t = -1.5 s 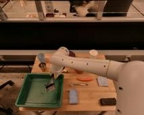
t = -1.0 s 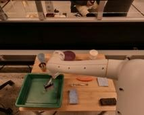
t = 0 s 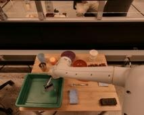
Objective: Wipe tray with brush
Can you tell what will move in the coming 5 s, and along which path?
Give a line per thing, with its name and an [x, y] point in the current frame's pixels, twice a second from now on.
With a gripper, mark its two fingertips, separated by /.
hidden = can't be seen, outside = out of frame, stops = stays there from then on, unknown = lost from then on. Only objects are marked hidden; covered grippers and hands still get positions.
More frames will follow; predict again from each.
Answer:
black-handled brush: [50, 82] [49, 81] [49, 80] [48, 79] [47, 79] [43, 78] [41, 78] [39, 81] [37, 83] [37, 85] [36, 87]
robot's right gripper: [51, 75]/[50, 74] [47, 76]/[46, 75] [49, 73]/[48, 72] [50, 72]/[49, 72] [50, 72]/[49, 72] [43, 70]/[42, 69] [42, 70]/[41, 69] [38, 73]/[37, 72] [36, 75]/[35, 75] [36, 79]/[34, 78] [35, 81]/[33, 81]

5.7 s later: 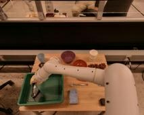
black-handled brush: [35, 89] [34, 91] [37, 88] [40, 88] [44, 88] [46, 88] [49, 87] [50, 86] [49, 83] [48, 82] [47, 80]
robot's right gripper: [33, 83]/[32, 83] [31, 85]/[30, 85] [34, 82]/[33, 82] [38, 82]/[37, 82] [41, 82]/[40, 82] [45, 81]/[44, 81] [48, 81]/[47, 81] [48, 80]/[47, 80] [48, 77]/[47, 77] [47, 74]/[46, 74] [48, 73]/[47, 73]

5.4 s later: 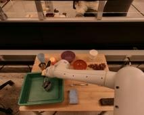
black-handled brush: [46, 79] [41, 81] [37, 83] [35, 85] [37, 86] [40, 87] [47, 86] [52, 86] [52, 85] [51, 81] [50, 78]
robot's right gripper: [44, 74]/[43, 74] [38, 75]/[37, 74] [34, 76]/[32, 76] [32, 79]/[31, 78] [32, 82]/[31, 82] [38, 80]/[37, 80] [45, 79]/[44, 79] [50, 79]/[49, 79] [50, 78]/[49, 78] [48, 74]/[47, 74] [49, 71]/[48, 71]

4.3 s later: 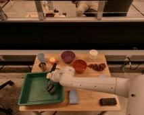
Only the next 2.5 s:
black-handled brush: [51, 83] [51, 78] [50, 78] [44, 79] [40, 80] [38, 81]
robot's right gripper: [49, 76]/[48, 76] [48, 72]/[47, 72] [47, 72]/[46, 71] [41, 74]/[39, 73] [37, 73]/[36, 73] [34, 75]/[33, 75]

